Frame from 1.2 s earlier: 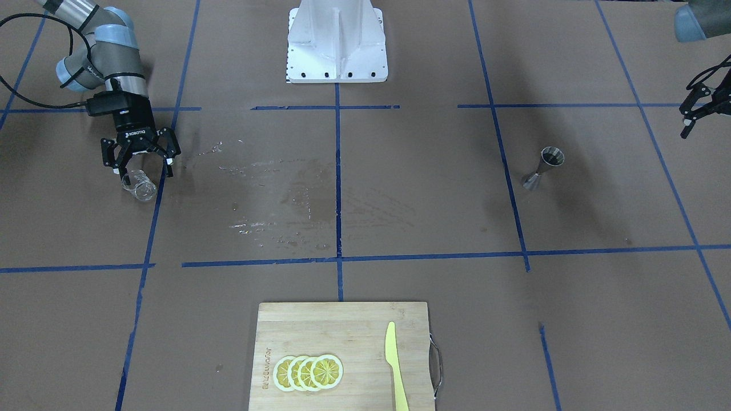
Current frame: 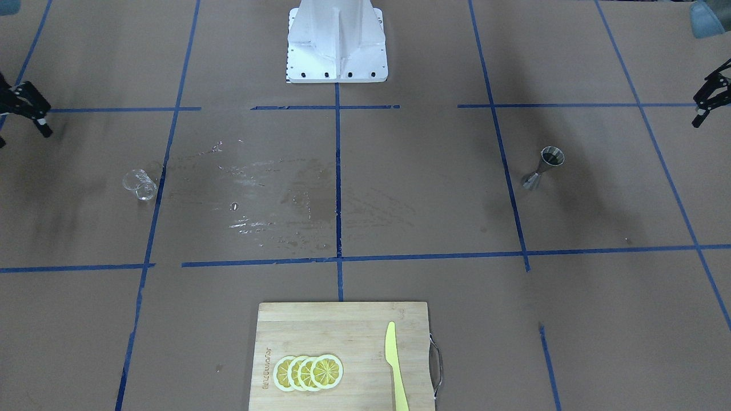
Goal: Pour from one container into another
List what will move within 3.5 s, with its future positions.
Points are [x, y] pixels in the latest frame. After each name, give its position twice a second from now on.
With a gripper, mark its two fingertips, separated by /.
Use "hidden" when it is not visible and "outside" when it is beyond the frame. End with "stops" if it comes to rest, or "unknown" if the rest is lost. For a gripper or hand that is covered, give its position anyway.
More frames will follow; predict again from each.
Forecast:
robot's left gripper: outside/[696, 127] outside/[717, 134] outside outside outside outside outside outside
robot's right gripper: [50, 137]/[7, 147] outside outside outside outside outside outside outside

